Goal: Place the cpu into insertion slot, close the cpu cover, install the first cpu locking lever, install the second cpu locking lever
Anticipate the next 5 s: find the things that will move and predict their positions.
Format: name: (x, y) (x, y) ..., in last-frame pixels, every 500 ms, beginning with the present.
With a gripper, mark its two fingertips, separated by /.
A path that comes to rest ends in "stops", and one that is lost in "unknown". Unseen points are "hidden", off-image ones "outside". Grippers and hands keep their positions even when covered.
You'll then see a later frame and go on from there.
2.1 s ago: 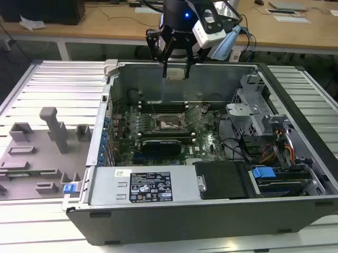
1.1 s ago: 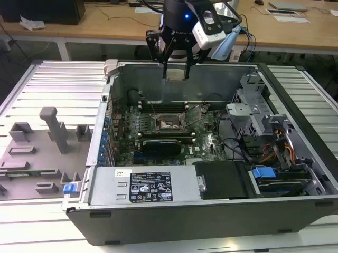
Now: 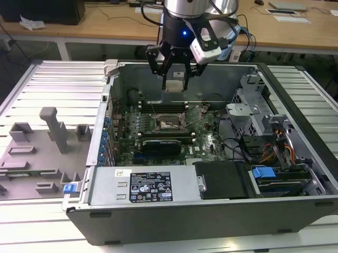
silver square CPU: (174, 86) (174, 90) (174, 92) (174, 92) (174, 93) (174, 94) (174, 94) (174, 95) stops
gripper: (183, 89)/(166, 89) (183, 93)/(165, 92) (183, 95)/(165, 94) (183, 96)/(166, 93) (184, 97)/(167, 93) (184, 98)/(167, 93) (184, 99)/(168, 93) (184, 100)/(169, 93) (184, 101)/(170, 93) (183, 103)/(172, 93) (183, 104)/(173, 94)

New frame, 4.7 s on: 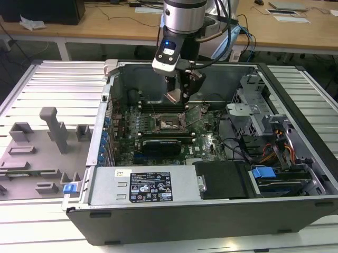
silver square CPU: (174, 96) (174, 97) (174, 98) (174, 99) (175, 101) (175, 103) (174, 107) (174, 110) (174, 113) (173, 114) (172, 116)
gripper: (183, 103)/(172, 93) (182, 105)/(173, 94) (182, 106)/(175, 95) (181, 107)/(176, 96) (180, 108)/(177, 97) (179, 112)/(177, 100) (178, 116)/(176, 104) (177, 118)/(176, 107) (177, 122)/(176, 110) (176, 124)/(175, 113) (175, 125)/(174, 114)

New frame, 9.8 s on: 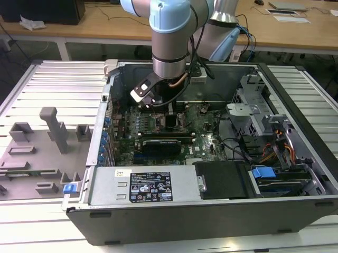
gripper: (170, 130)/(169, 117) (170, 128)/(169, 115) (170, 128)/(169, 115) (170, 128)/(169, 115) (170, 125)/(169, 119) (170, 122)/(169, 121) (170, 120)/(170, 120) (170, 118)/(170, 118) (171, 113)/(170, 112) stops

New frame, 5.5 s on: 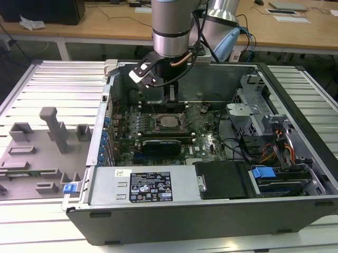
gripper: (171, 112)/(171, 112) (171, 109)/(171, 108) (171, 108)/(171, 108) (174, 108)/(174, 108) (178, 108)/(178, 108) (183, 108)/(183, 108) (187, 108)/(187, 108) (187, 108)/(187, 107) (190, 108)/(190, 107) (197, 108)/(197, 108) (204, 108)/(204, 108)

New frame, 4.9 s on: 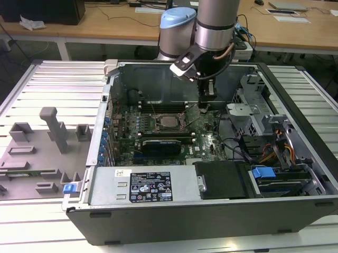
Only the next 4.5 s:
metal CPU socket cover: (192, 116) (192, 116) (191, 116) (191, 116) (190, 115) (187, 115) (184, 114) (182, 114) (176, 117) (170, 122)
gripper: (203, 108)/(203, 108) (206, 109)/(206, 108) (206, 112)/(206, 112) (205, 113)/(205, 113) (201, 113)/(201, 113) (199, 113)/(199, 112) (193, 112)/(193, 112) (189, 111)/(189, 111) (184, 110)/(184, 110) (181, 110)/(181, 110)

